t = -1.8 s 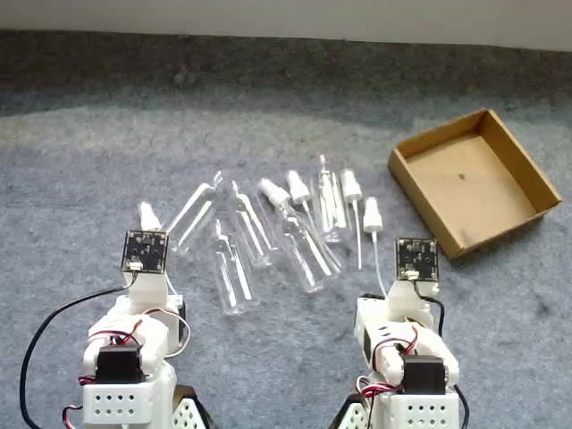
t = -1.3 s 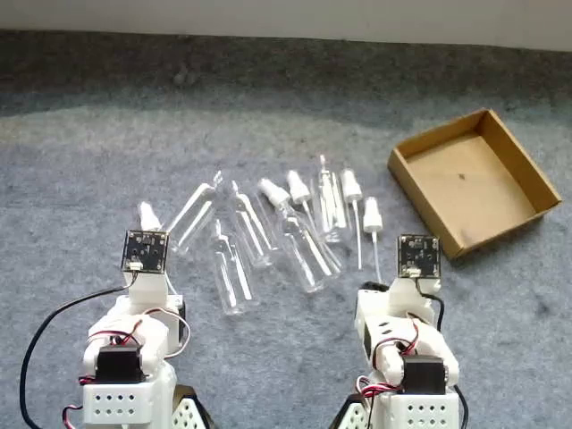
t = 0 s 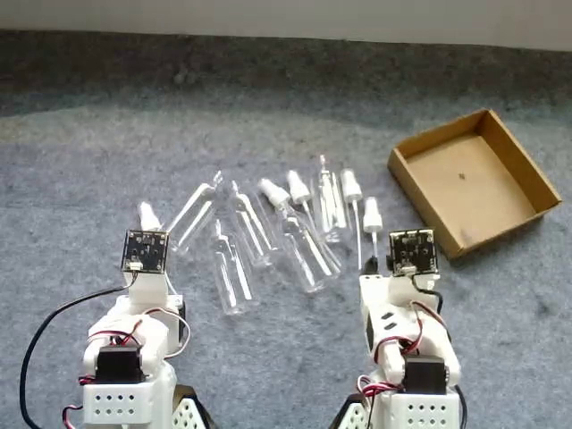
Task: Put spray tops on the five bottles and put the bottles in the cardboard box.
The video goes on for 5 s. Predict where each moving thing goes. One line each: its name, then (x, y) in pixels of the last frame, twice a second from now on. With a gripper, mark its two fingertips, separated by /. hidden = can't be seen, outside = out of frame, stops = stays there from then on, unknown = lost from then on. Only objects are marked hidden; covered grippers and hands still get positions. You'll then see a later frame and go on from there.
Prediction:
right gripper: (374, 256)/(389, 256) (390, 263)/(411, 260) (407, 265)/(441, 261) (421, 261)/(476, 261) (440, 251)/(459, 255) (462, 256)/(484, 257) (427, 204)/(465, 201) (372, 194)/(408, 190) (317, 183)/(350, 179) (313, 190)/(347, 185) (309, 195)/(343, 190)

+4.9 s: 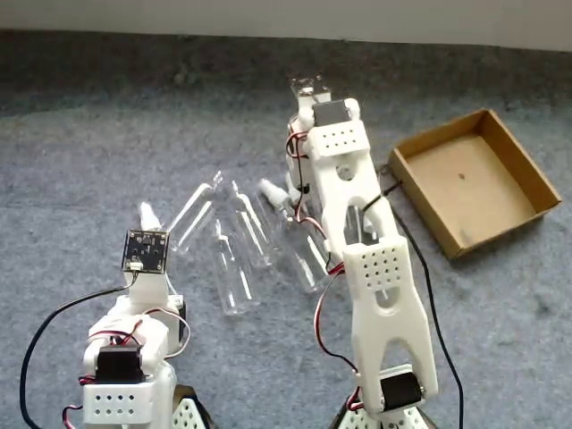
clear plastic bottle: (329, 203) (324, 202) (344, 177) (366, 167) (389, 187) (390, 221) (372, 231) (365, 230) (363, 231) (362, 232) (360, 237)
left gripper: (148, 288)/(161, 288) (148, 288)/(161, 288) (148, 288)/(161, 288) (148, 288)/(161, 288) (148, 288)/(161, 288) (148, 288)/(161, 288) (148, 288)/(161, 288) (127, 283)/(139, 284) (105, 270)/(117, 272) (97, 246)/(116, 248) (118, 222)/(152, 222)
right gripper: (309, 195)/(344, 189) (308, 196)/(340, 191) (329, 167)/(362, 164) (344, 151)/(389, 146) (362, 168)/(414, 161) (363, 209)/(415, 202) (350, 225)/(396, 219) (344, 221)/(387, 217) (341, 221)/(384, 217) (341, 223)/(383, 221) (340, 228)/(382, 224)

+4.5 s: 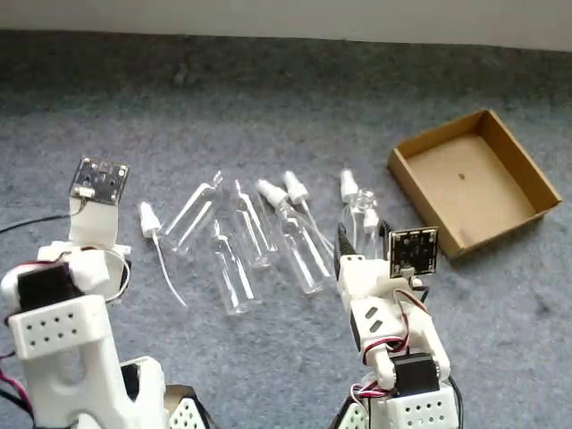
clear plastic bottle: (362, 232) (360, 237) (360, 238) (360, 238) (359, 237) (359, 235) (331, 234) (306, 232) stops
white spray top with tube: (158, 245) (158, 245) (158, 245) (159, 241) (161, 220) (163, 199) (201, 162) (241, 113) (268, 111) (288, 119) (296, 132)
left gripper: (97, 246)/(116, 248) (118, 222)/(152, 222) (127, 220)/(163, 218) (133, 218)/(166, 213) (136, 188)/(165, 185) (139, 159)/(163, 156) (178, 121)/(212, 122) (218, 75)/(263, 78) (249, 73)/(293, 79) (272, 82)/(314, 90) (283, 96)/(323, 106)
right gripper: (341, 223)/(383, 221) (340, 228)/(382, 224) (340, 229)/(382, 225) (340, 228)/(381, 225) (339, 227)/(380, 223) (338, 225)/(379, 221) (310, 224)/(352, 215) (285, 225)/(328, 211) stops

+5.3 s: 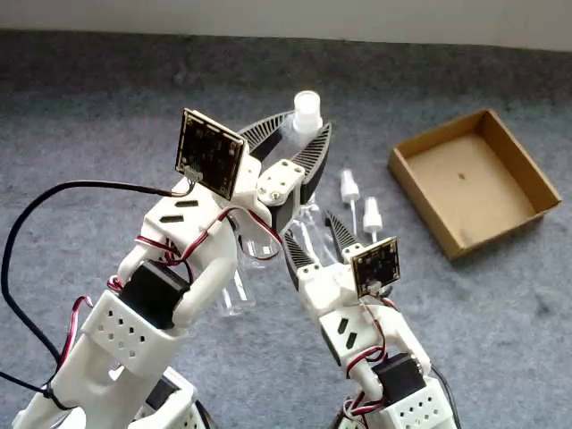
clear plastic bottle: (305, 232) (305, 232) (307, 232) (307, 232) (312, 232) (316, 229) (319, 226) (320, 225) (320, 225) (320, 225) (330, 225)
white spray top with tube: (305, 146) (303, 171) (303, 196) (302, 203) (307, 212) (313, 203) (320, 195) (321, 193) (321, 193) (321, 193) (330, 191)
left gripper: (293, 111)/(331, 123) (289, 142)/(323, 155) (286, 173)/(318, 181) (284, 182)/(317, 190) (287, 191)/(322, 200) (280, 188)/(317, 202) (273, 185)/(313, 204) (273, 178)/(330, 212) (288, 161)/(334, 185) (294, 152)/(340, 176) (287, 166)/(334, 189)
right gripper: (284, 226)/(327, 212) (284, 227)/(326, 211) (285, 228)/(324, 209) (285, 228)/(325, 212) (290, 227)/(330, 210) (294, 225)/(335, 209) (297, 222)/(340, 208) (298, 222)/(341, 207) (298, 222)/(341, 207) (298, 222)/(341, 207) (307, 220)/(351, 207)

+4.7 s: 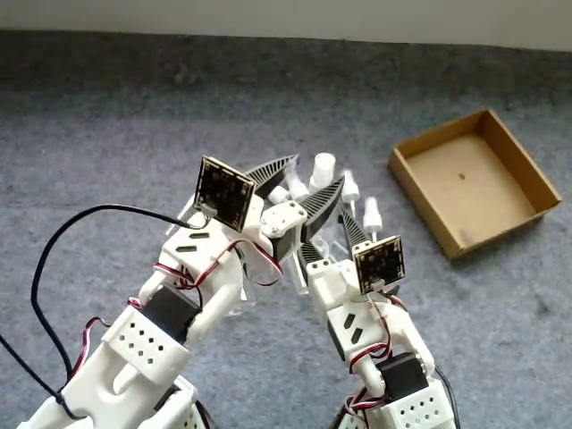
clear plastic bottle: (320, 225) (336, 224) (351, 228) (375, 204) (375, 197) (347, 195) (324, 194) (313, 198) (302, 205) (294, 210) (286, 214)
white spray top with tube: (321, 193) (336, 189) (352, 193) (374, 170) (380, 157) (350, 156) (326, 154) (318, 154) (306, 161) (297, 164) (287, 168)
left gripper: (298, 155)/(344, 176) (281, 174)/(328, 198) (261, 223)/(300, 241) (262, 235)/(280, 244) (268, 240)/(281, 247) (289, 257)/(300, 265) (305, 266)/(317, 277) (309, 257)/(323, 271) (305, 248)/(321, 264) (296, 242)/(313, 261) (286, 236)/(305, 257)
right gripper: (298, 222)/(341, 207) (313, 219)/(357, 207) (327, 219)/(371, 210) (348, 194)/(401, 181) (348, 181)/(401, 174) (321, 182)/(371, 173) (299, 182)/(347, 171) (290, 183)/(339, 171) (279, 189)/(328, 175) (270, 195)/(318, 178) (262, 201)/(308, 181)

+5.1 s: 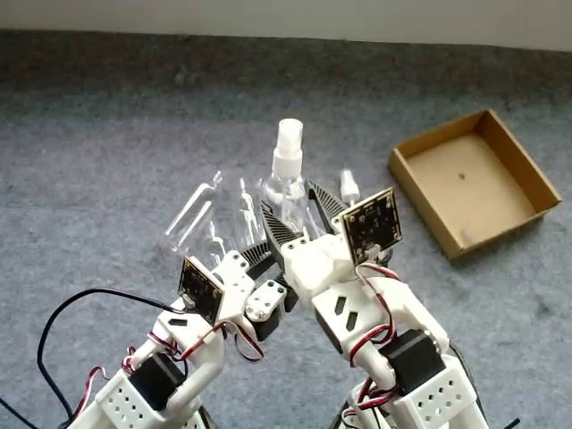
clear plastic bottle: (286, 214) (284, 213) (278, 213) (329, 197) (423, 167) (469, 139) (483, 121) (489, 114) (488, 121) (487, 127) (486, 129)
white spray top with tube: (287, 168) (289, 171) (295, 183) (348, 167) (456, 143) (501, 110) (511, 92) (514, 86) (510, 91) (507, 96) (506, 97)
left gripper: (286, 235)/(305, 256) (282, 231)/(299, 253) (273, 225)/(287, 243) (288, 241)/(297, 250) (274, 234)/(284, 240) (270, 231)/(280, 238) stops
right gripper: (262, 201)/(308, 181) (262, 201)/(309, 181) (261, 201)/(310, 181) (312, 179)/(364, 171) (413, 149)/(468, 155) (457, 124)/(504, 136) (469, 110)/(511, 122) (476, 102)/(515, 115) (481, 101)/(516, 117) (487, 100)/(518, 119) (490, 99)/(519, 119)

